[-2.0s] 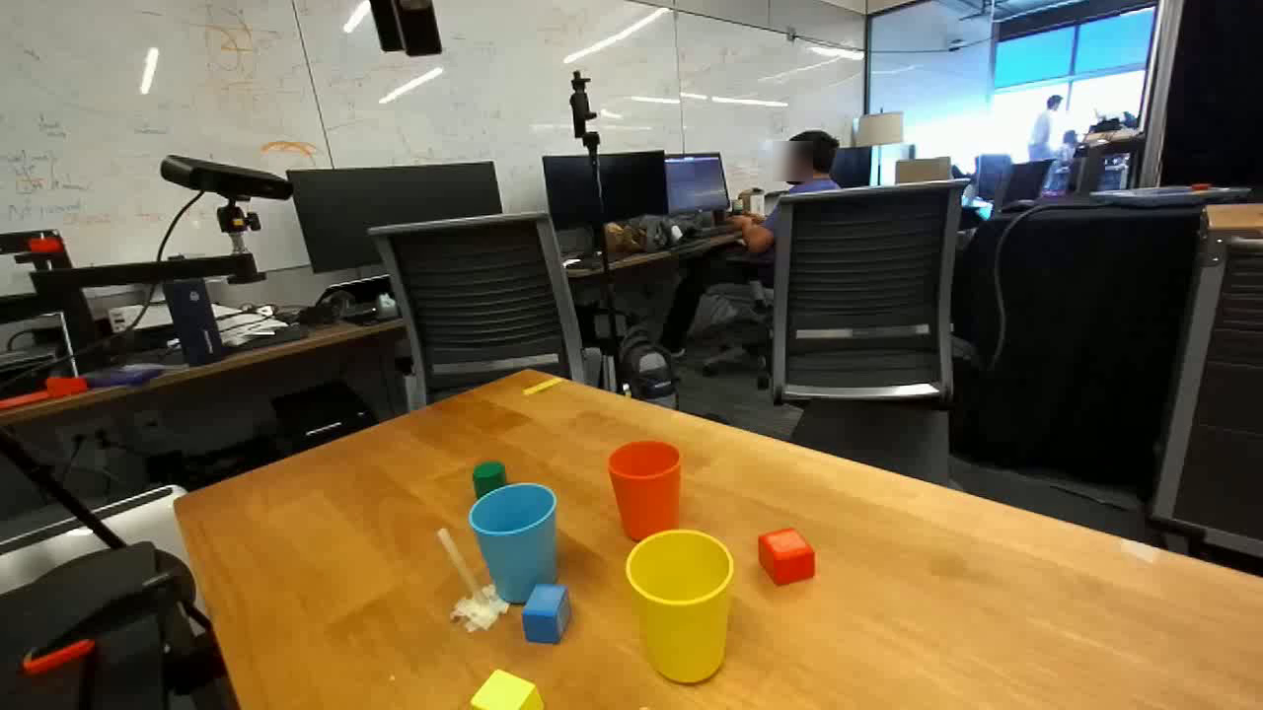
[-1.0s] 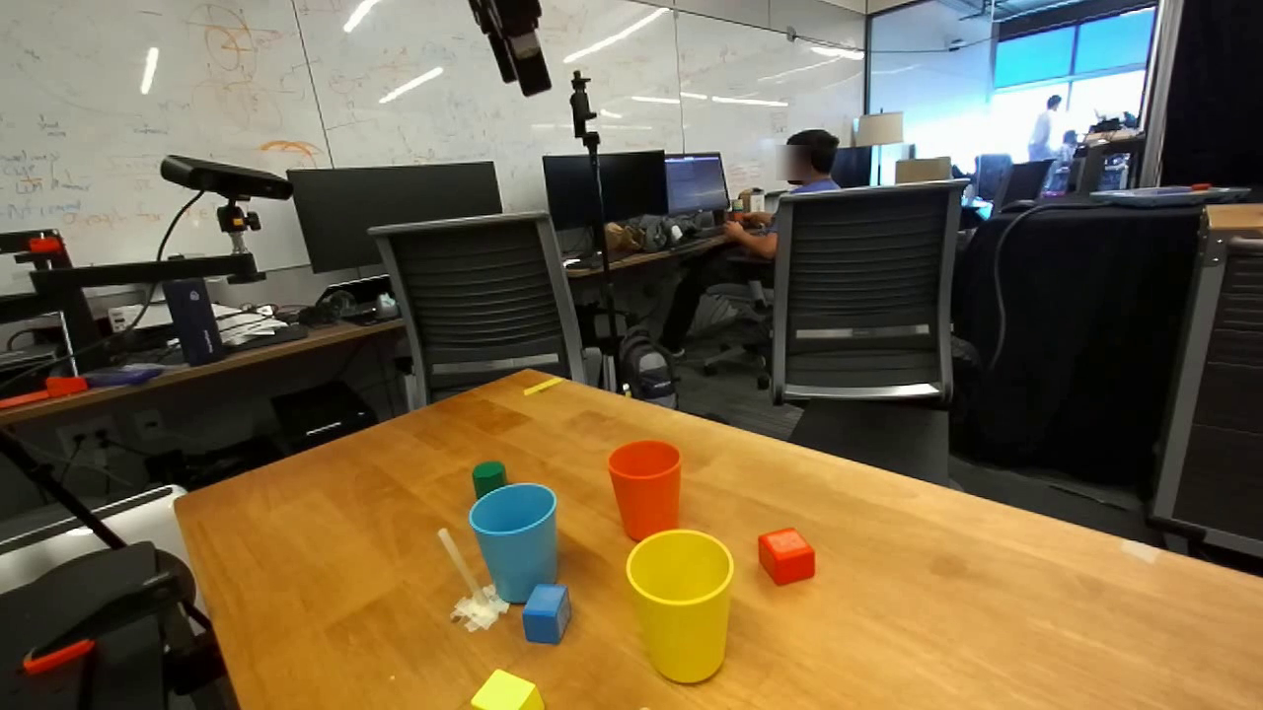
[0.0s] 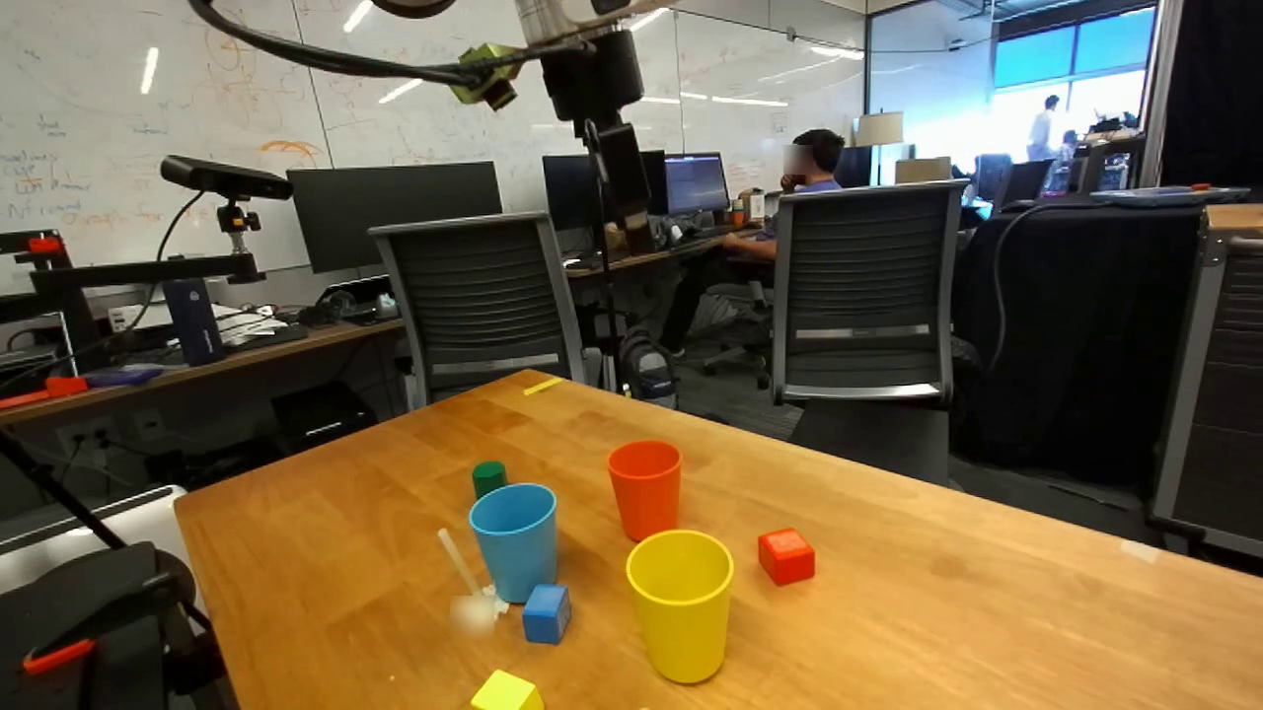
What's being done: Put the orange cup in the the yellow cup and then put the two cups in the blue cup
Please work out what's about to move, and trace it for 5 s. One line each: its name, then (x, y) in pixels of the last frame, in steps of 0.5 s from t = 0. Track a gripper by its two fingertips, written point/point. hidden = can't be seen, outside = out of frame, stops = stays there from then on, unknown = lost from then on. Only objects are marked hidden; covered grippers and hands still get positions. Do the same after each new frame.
orange cup: (645, 489) (645, 489) (645, 489) (645, 489) (645, 489) (645, 489) (645, 488) (645, 479) (657, 464) (677, 420) (669, 437)
gripper: (645, 253)/(630, 230) (662, 287)/(645, 262) (667, 290)/(649, 265) (663, 330)/(646, 302) (649, 424)/(631, 390) (644, 459)/(624, 426) (643, 482)/(631, 462) (639, 475)/(637, 472) (648, 464)/(646, 463) (676, 419)/(674, 417) (665, 434)/(664, 432)

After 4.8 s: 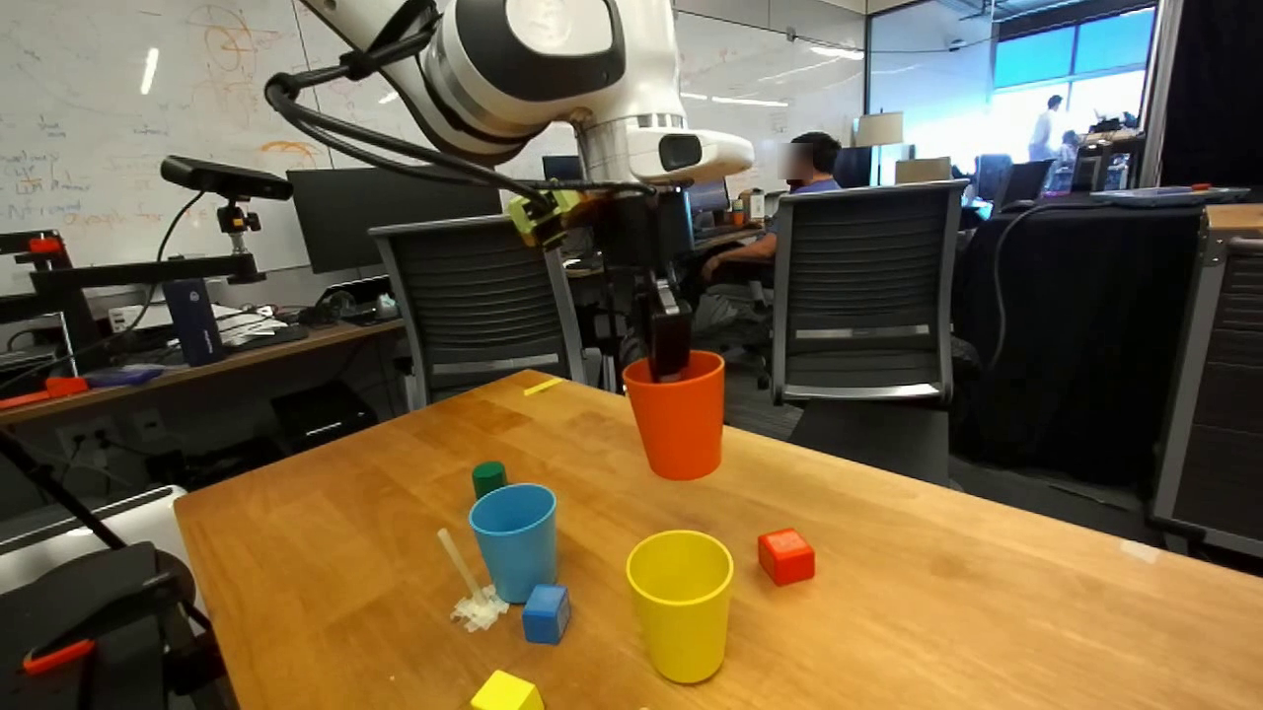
orange cup: (677, 412) (660, 471) (665, 497) (673, 523) (679, 538) (676, 549) (671, 574) (671, 574) (670, 573) (666, 570) (664, 563)
gripper: (673, 415)/(672, 414) (658, 469)/(657, 467) (664, 485)/(663, 483) (665, 521)/(663, 519) (675, 543)/(673, 540) (692, 544)/(673, 525) (707, 539)/(664, 501) (685, 565)/(643, 522) (665, 586)/(641, 559) (655, 577)/(652, 573) (654, 577)/(651, 574)

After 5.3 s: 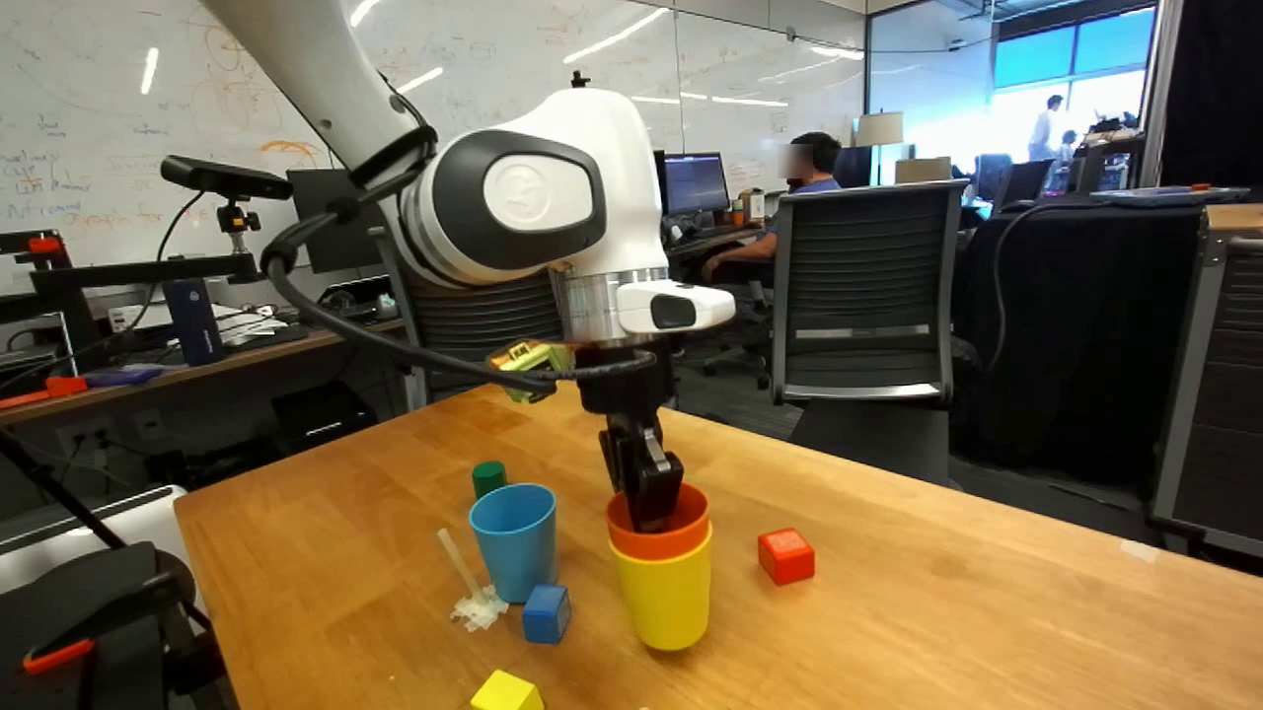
orange cup: (661, 550) (608, 496) (555, 442) (511, 406) (504, 440) (497, 473) (512, 483) (515, 505) stops
yellow cup: (663, 574) (610, 518) (557, 461) (513, 424) (507, 458) (500, 492) (516, 502) (517, 525) stops
gripper: (652, 556)/(649, 553) (620, 452)/(618, 450) (539, 393)/(537, 392) (508, 416)/(505, 415) (498, 448)/(495, 447) (490, 481)/(488, 479) (511, 490)/(508, 488) (526, 498)/(507, 483) (534, 508)/(498, 480) (528, 511)/(488, 480) (523, 479)/(482, 451)

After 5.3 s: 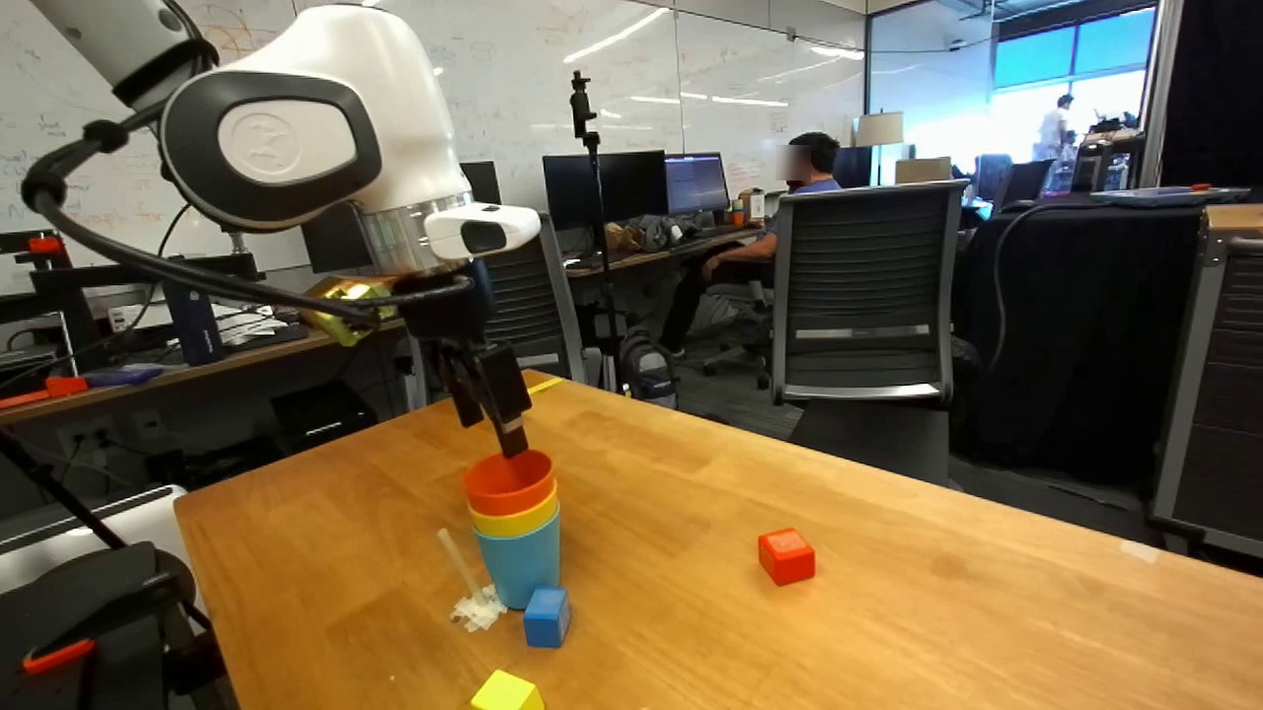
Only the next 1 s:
gripper: (516, 450)/(475, 424) (486, 434)/(439, 410) (478, 436)/(431, 411)

